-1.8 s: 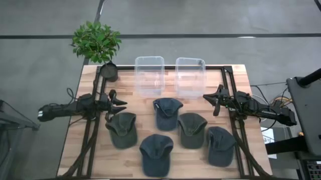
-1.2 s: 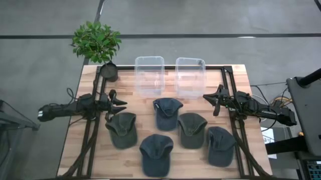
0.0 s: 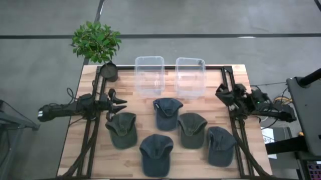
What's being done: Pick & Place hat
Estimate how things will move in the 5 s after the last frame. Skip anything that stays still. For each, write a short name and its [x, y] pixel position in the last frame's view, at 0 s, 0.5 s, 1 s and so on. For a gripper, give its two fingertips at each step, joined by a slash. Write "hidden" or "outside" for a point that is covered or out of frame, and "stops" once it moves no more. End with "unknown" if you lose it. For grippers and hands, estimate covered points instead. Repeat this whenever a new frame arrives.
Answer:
dark gray-green cap: [192, 130] [192, 130] [192, 130] [192, 130] [192, 130] [192, 130] [193, 130] [192, 132] [194, 125] [185, 105] [173, 87]
robot's right gripper: [216, 95]/[216, 94] [204, 112]/[204, 112] [204, 127]/[205, 127] [206, 128]/[207, 127] [204, 130]/[209, 126] [201, 133]/[207, 128] [199, 133]/[204, 130] [201, 130]/[201, 130] [204, 122]/[205, 122] [196, 103]/[196, 103] [189, 88]/[189, 88]

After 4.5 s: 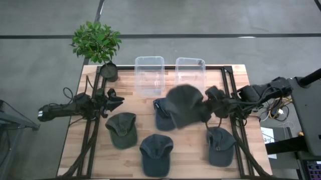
dark gray-green cap: [185, 105] [173, 87] [163, 79] [158, 75] [157, 72] [158, 71] [154, 73] [151, 75] [148, 73] [134, 82] [129, 73]
robot's left gripper: [125, 100]/[125, 103] [126, 100]/[125, 103] [124, 95]/[123, 98] [133, 93]/[133, 96] [145, 89]/[145, 93] [145, 86]/[147, 89] [144, 81]/[146, 85] [148, 81]/[149, 84] [147, 81]/[147, 81] [139, 92]/[139, 92] [120, 103]/[120, 103]
robot's right gripper: [196, 103]/[196, 103] [189, 88]/[189, 88] [178, 84]/[178, 84] [173, 80]/[173, 80] [172, 79]/[172, 79] [173, 78]/[173, 78] [169, 80]/[169, 80] [164, 84]/[164, 84] [162, 91]/[165, 88] [185, 96]/[189, 92] [187, 92]/[191, 89]

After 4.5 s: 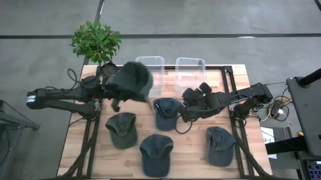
dark gray-green cap: [134, 82] [129, 73] [124, 64] [119, 56] [133, 61] [147, 66] [152, 68] [150, 68] [149, 70] [150, 71] [151, 74]
robot's left gripper: [139, 92]/[139, 92] [120, 103]/[120, 103] [123, 94]/[123, 94] [127, 66]/[127, 66] [146, 78]/[146, 78] [148, 78]/[148, 78] [150, 76]/[150, 76] [145, 76]/[145, 76] [146, 76]/[146, 76] [145, 77]/[145, 77] [146, 79]/[147, 79]
robot's right gripper: [185, 96]/[189, 92] [187, 92]/[191, 89] [186, 92]/[190, 88] [186, 92]/[189, 89] [186, 92]/[189, 89] [188, 92]/[191, 88] [190, 103]/[192, 100] [189, 105]/[190, 103] stops

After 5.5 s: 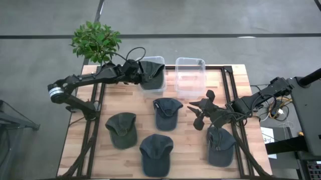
olive green cap: [122, 130] [122, 130] [122, 130] [122, 130] [122, 130] [122, 130] [122, 130] [123, 131] [124, 131] [124, 132] [128, 133]
robot's left gripper: [146, 79]/[147, 79] [145, 78]/[146, 79] [143, 77]/[147, 77] [141, 73]/[145, 74] [140, 74]/[144, 76] [120, 102]/[124, 102] [105, 117]/[111, 117] [106, 126]/[112, 126] [108, 134]/[113, 133] [113, 138]/[118, 137] [117, 136]/[118, 136]

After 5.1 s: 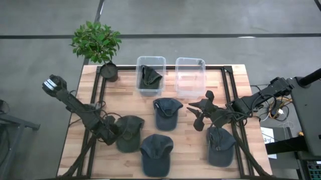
olive green cap: [129, 134] [131, 117] [131, 101] [124, 89] [123, 90] [124, 96] [117, 93] [134, 77] [146, 70] [150, 64] [151, 65]
robot's left gripper: [119, 134]/[119, 134] [119, 123]/[119, 123] [121, 104]/[121, 104] [115, 94]/[115, 94] [117, 97]/[117, 97] [117, 100]/[117, 100] [112, 97]/[112, 97] [125, 85]/[125, 85] [140, 77]/[140, 77] [139, 65]/[139, 65] [142, 65]/[142, 65]
robot's right gripper: [187, 107]/[188, 105] [187, 108]/[188, 105] [187, 108]/[188, 105] [187, 108]/[188, 105] [192, 115]/[192, 113] [195, 116]/[195, 115] [197, 119]/[197, 118] [196, 114]/[195, 113] stops

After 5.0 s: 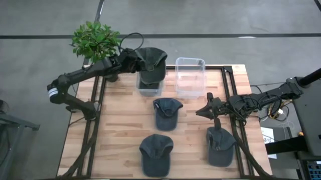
olive green cap: [151, 65] [152, 70] [152, 73] stops
robot's left gripper: [142, 65]/[142, 65] [142, 69]/[142, 69] [142, 70]/[143, 70] [142, 70]/[143, 71] [142, 71]/[143, 71] [139, 69]/[144, 69] [143, 63]/[148, 64] [141, 68]/[146, 69] [143, 72]/[148, 73] [145, 65]/[149, 66] [145, 83]/[149, 85]

